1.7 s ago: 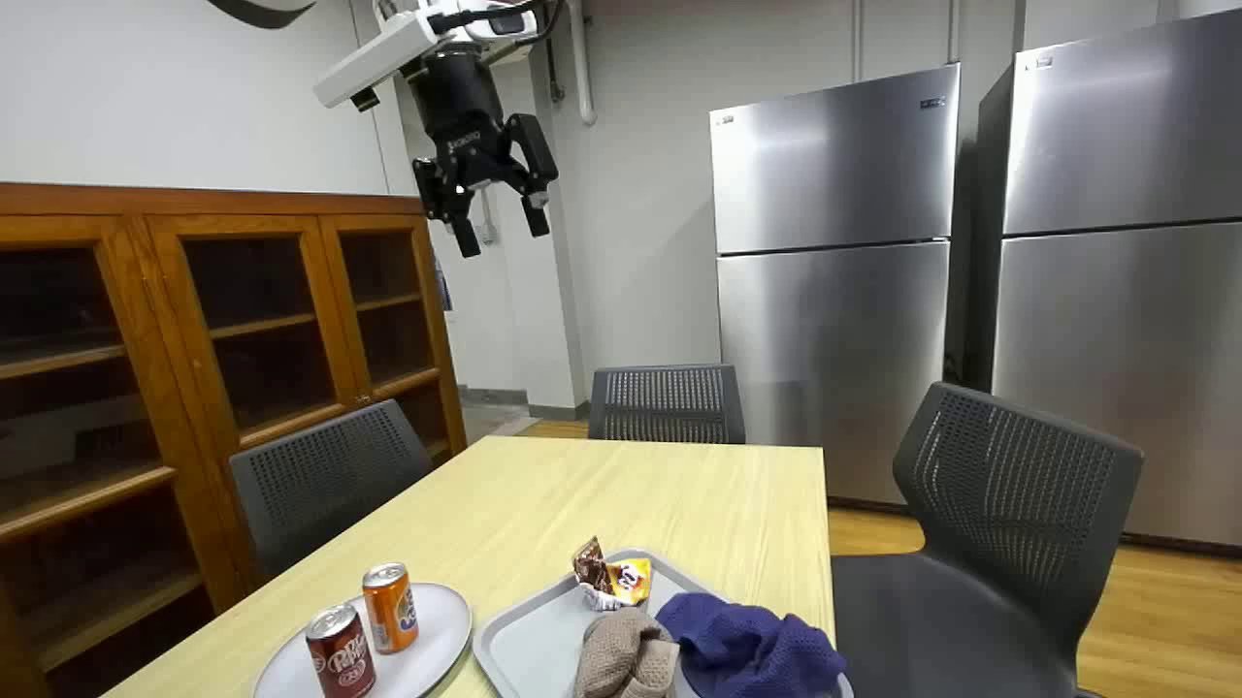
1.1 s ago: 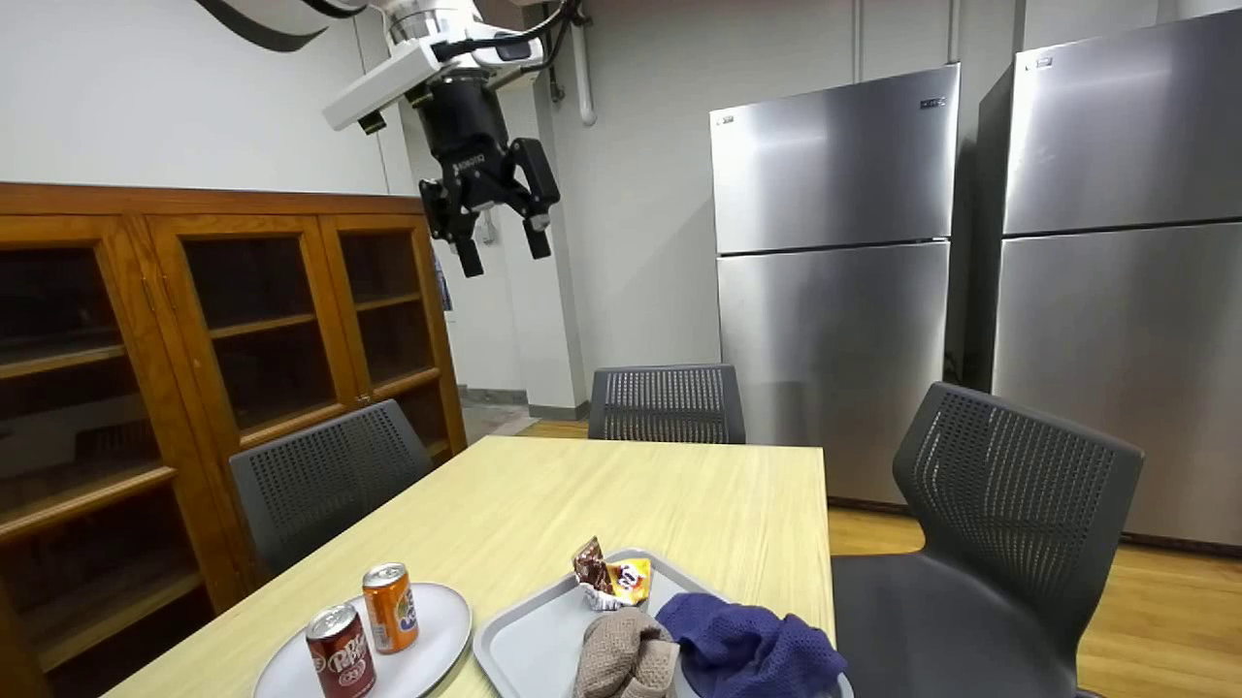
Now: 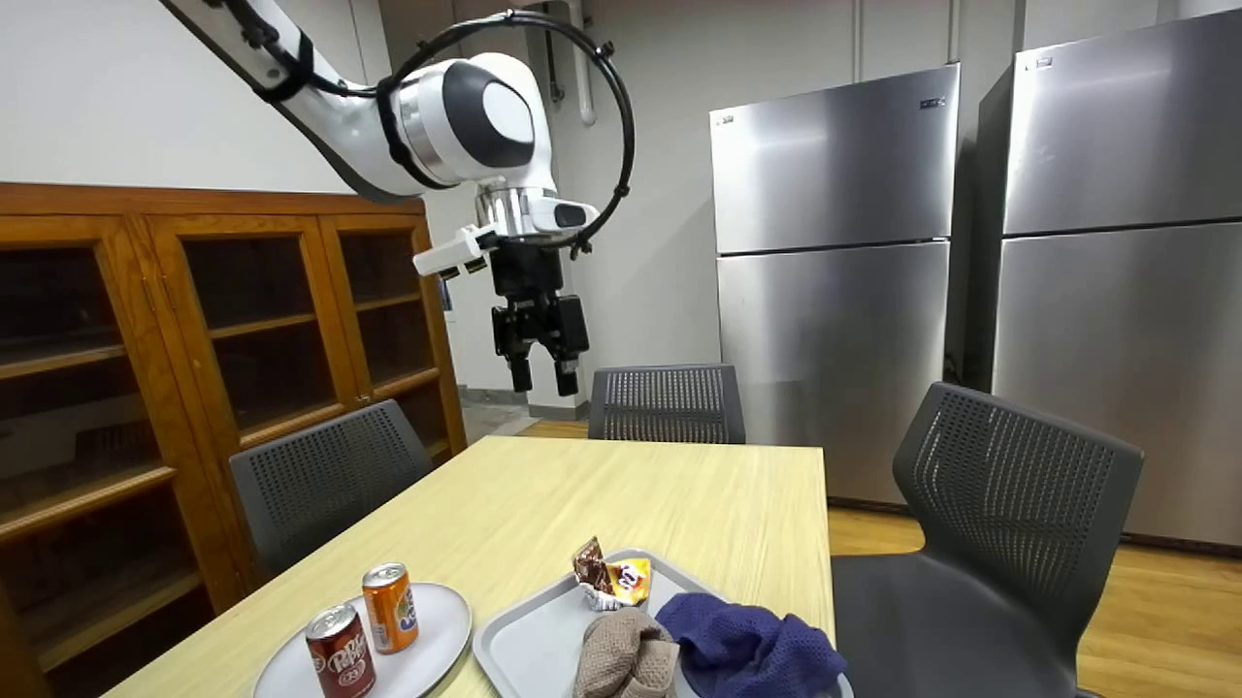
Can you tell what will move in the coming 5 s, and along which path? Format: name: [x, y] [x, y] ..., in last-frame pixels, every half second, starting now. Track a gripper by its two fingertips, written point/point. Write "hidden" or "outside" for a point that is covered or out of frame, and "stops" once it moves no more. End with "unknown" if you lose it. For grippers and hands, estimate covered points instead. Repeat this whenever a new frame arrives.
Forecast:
gripper: [572, 395]/[527, 392] [591, 420]/[550, 414] [591, 420]/[550, 415] [569, 451]/[537, 438] [559, 498]/[549, 475] [575, 519]/[573, 493] [594, 534]/[593, 508] [605, 552]/[606, 526] [609, 569]/[612, 542] [610, 580]/[614, 553] [605, 580]/[607, 562]

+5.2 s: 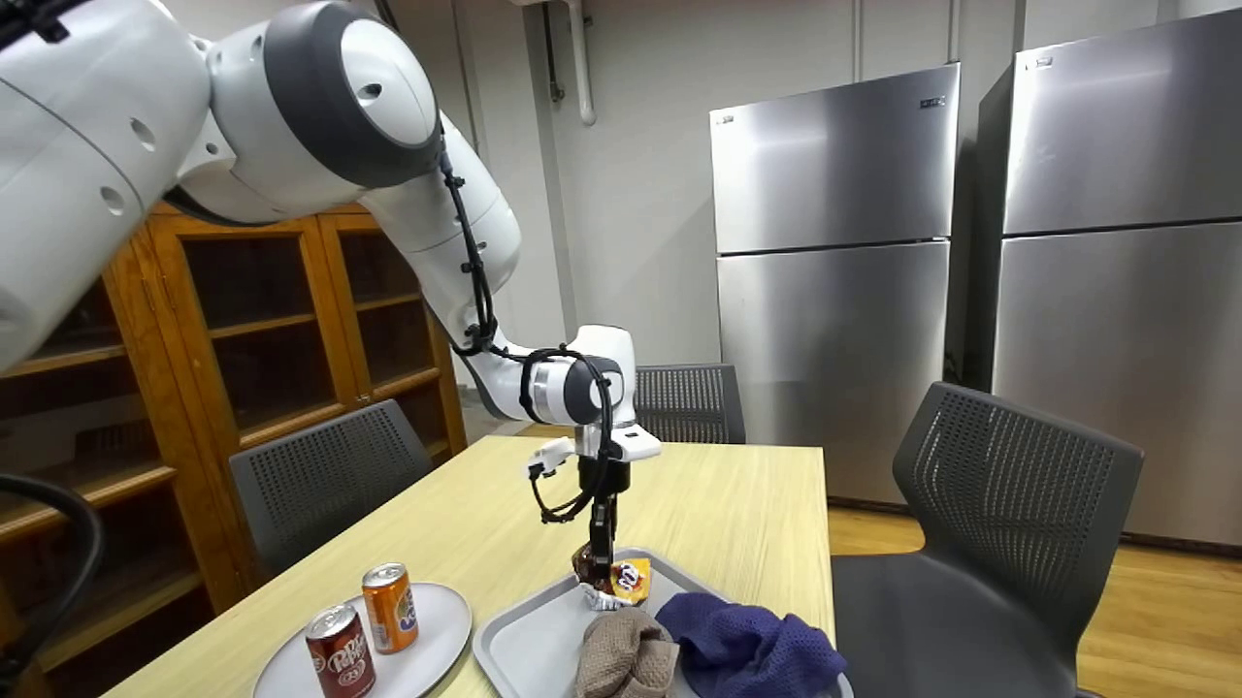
brown and orange snack wrapper: [611, 578] [615, 576] [592, 553] [567, 530] [550, 537] [532, 544] [516, 552] [513, 566] stops
gripper: [606, 578]/[607, 567] [609, 572]/[609, 571] [601, 544]/[601, 543] [564, 523]/[564, 522] [527, 521]/[527, 521] [519, 527]/[519, 527] [513, 543]/[513, 543] [515, 549]/[514, 543] [517, 520]/[509, 507] [531, 501]/[520, 487] [560, 502]/[548, 489]

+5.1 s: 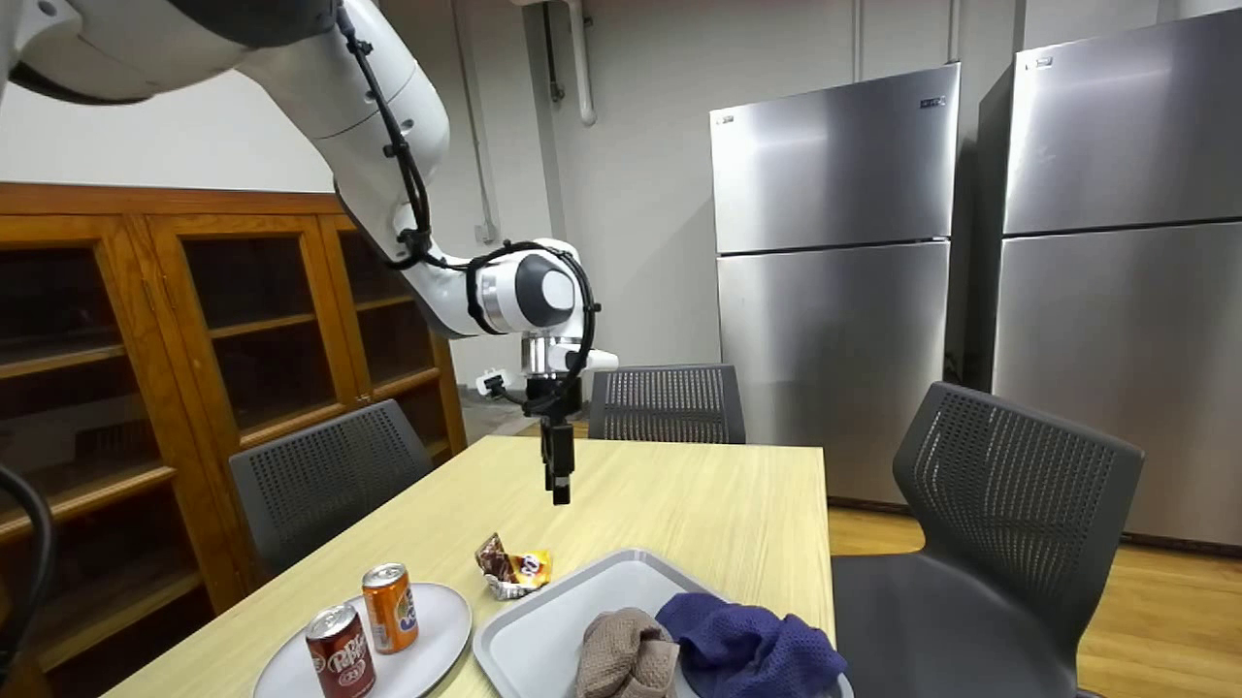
gripper: [566, 504]/[554, 491] [575, 515]/[563, 500] [577, 535]/[561, 520] [577, 534]/[561, 519] [593, 549]/[574, 528] [610, 581]/[587, 557] [626, 611]/[600, 585] [633, 637]/[606, 608] [635, 662]/[607, 630] [644, 679]/[615, 646] [652, 690]/[621, 657]

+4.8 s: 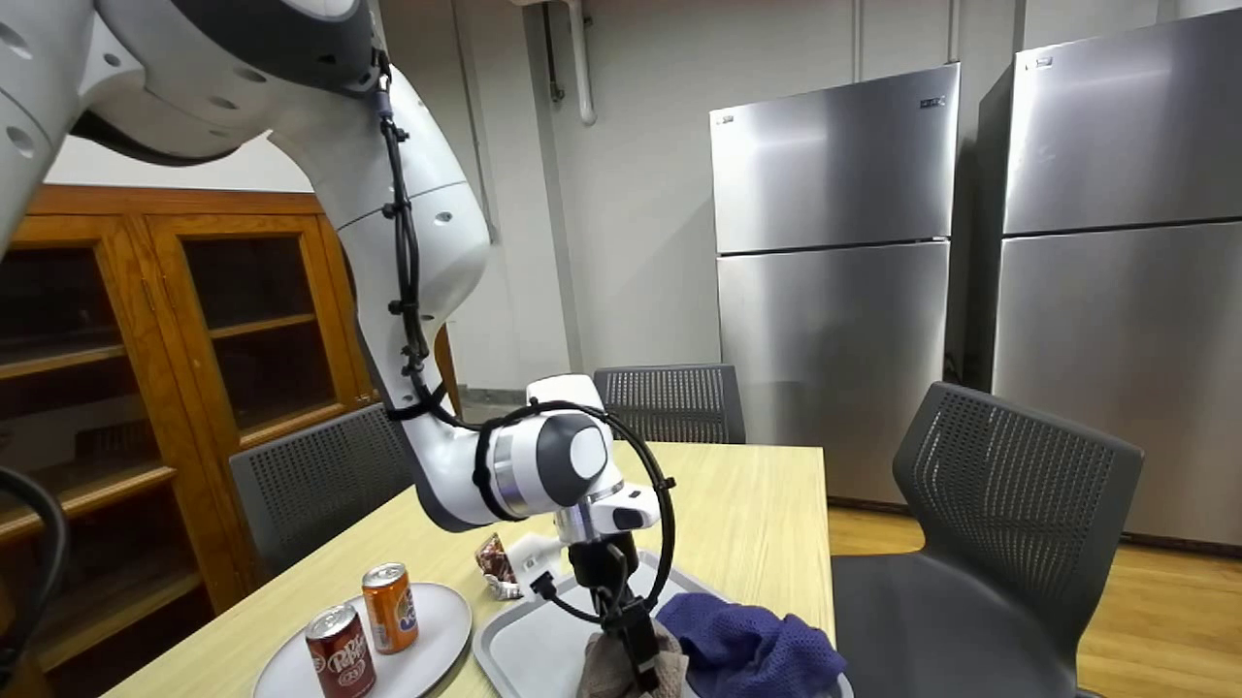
brown knitted cloth: [631, 663] [632, 665] [639, 665] [642, 665] [644, 660] [621, 637] [595, 611] [568, 585] [511, 563] [465, 551] [423, 562]
gripper: [650, 687]/[620, 654] [652, 689]/[621, 657] [647, 687]/[629, 668] [640, 681]/[636, 677] [640, 673]/[637, 669] [632, 630]/[629, 627] [604, 600]/[602, 597] [549, 574]/[546, 571] [492, 555]/[490, 553] [449, 545]/[446, 543] [408, 558]/[405, 556]

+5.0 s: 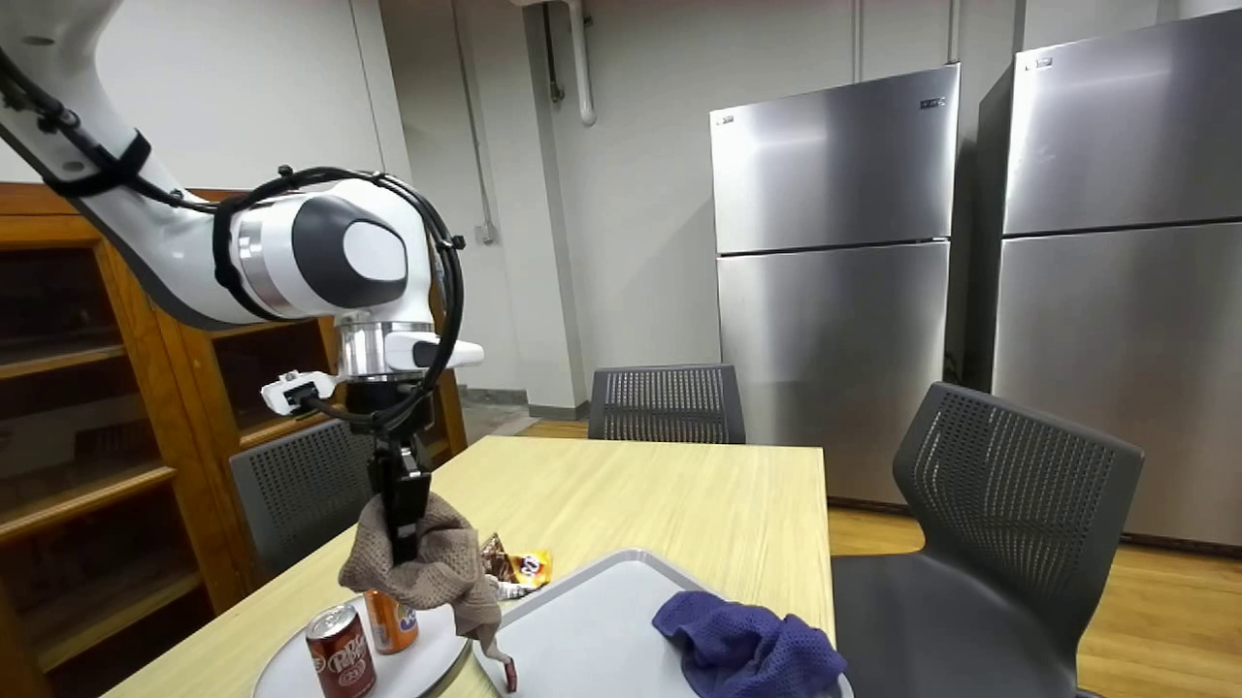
brown knitted cloth: [423, 562] [401, 574] [392, 580] [387, 602] [387, 625] [399, 644] [421, 650] [443, 657] [450, 662] [456, 666] [462, 671]
gripper: [408, 558]/[405, 556] [383, 568]/[379, 566] [372, 572]/[368, 570] [361, 600]/[357, 598] [371, 618]/[366, 616] [379, 642]/[375, 639] [400, 653]/[396, 651] [433, 655]/[429, 653] [448, 661]/[445, 658] [442, 682]/[439, 678] [455, 696]/[452, 693]

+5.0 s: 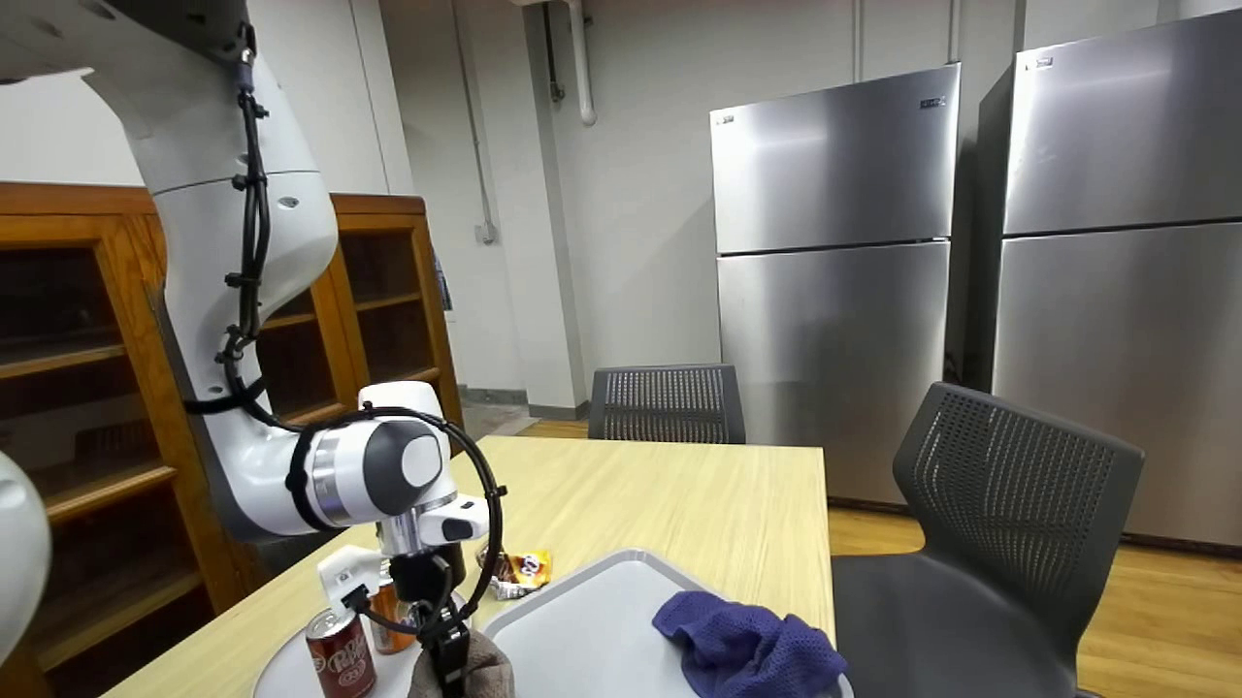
gripper: [455, 696]/[452, 693] [465, 692]/[463, 689] [477, 692]/[465, 677] [487, 669]/[463, 641] [493, 626]/[470, 598] [509, 606]/[488, 577] [542, 593]/[524, 561] [581, 581]/[567, 544] [606, 579]/[599, 539] [610, 581]/[605, 541] [619, 591]/[614, 550]

